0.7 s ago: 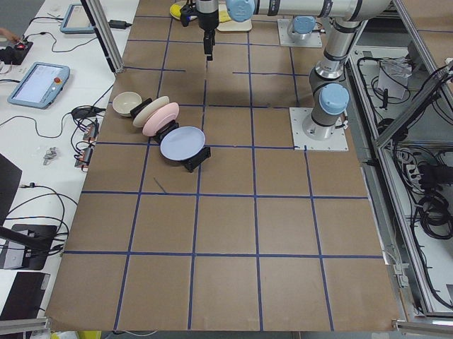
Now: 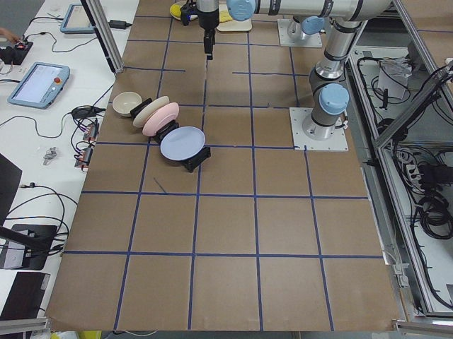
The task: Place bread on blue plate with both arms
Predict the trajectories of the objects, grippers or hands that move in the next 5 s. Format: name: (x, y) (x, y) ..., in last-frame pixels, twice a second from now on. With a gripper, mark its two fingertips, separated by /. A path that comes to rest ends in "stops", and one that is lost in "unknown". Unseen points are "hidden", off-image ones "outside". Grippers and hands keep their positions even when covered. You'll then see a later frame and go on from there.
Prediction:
blue plate: (183, 143) (183, 143) (183, 143) (183, 143) hidden hidden hidden hidden hidden (220, 75) (216, 69)
left gripper: (210, 60)/(209, 58) (201, 90)/(198, 87) (186, 124)/(182, 121) (167, 161)/(163, 157) (162, 171)/(159, 167) (165, 168)/(163, 164) (168, 165)/(166, 161) (181, 140)/(179, 136) (195, 113)/(194, 110) (207, 89)/(205, 86) (202, 80)/(201, 77)

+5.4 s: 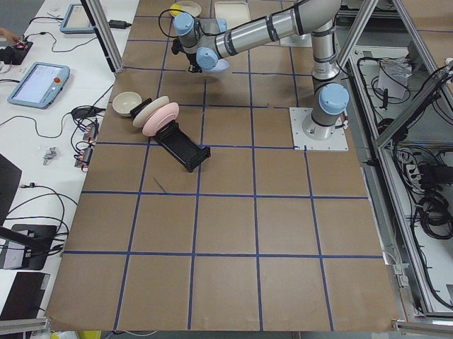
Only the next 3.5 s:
yellow bread: hidden hidden (218, 16) (206, 39) (196, 60) stops
left gripper: (198, 72)/(197, 69) (195, 74)/(193, 70) (194, 74)/(192, 71) (197, 73)/(195, 70) (200, 71)/(198, 68) (206, 66)/(203, 63) (210, 63)/(207, 60) (210, 64)/(207, 61)
right gripper: outside outside (216, 17)/(216, 12) (205, 41)/(205, 36) (196, 63)/(196, 57) outside outside outside

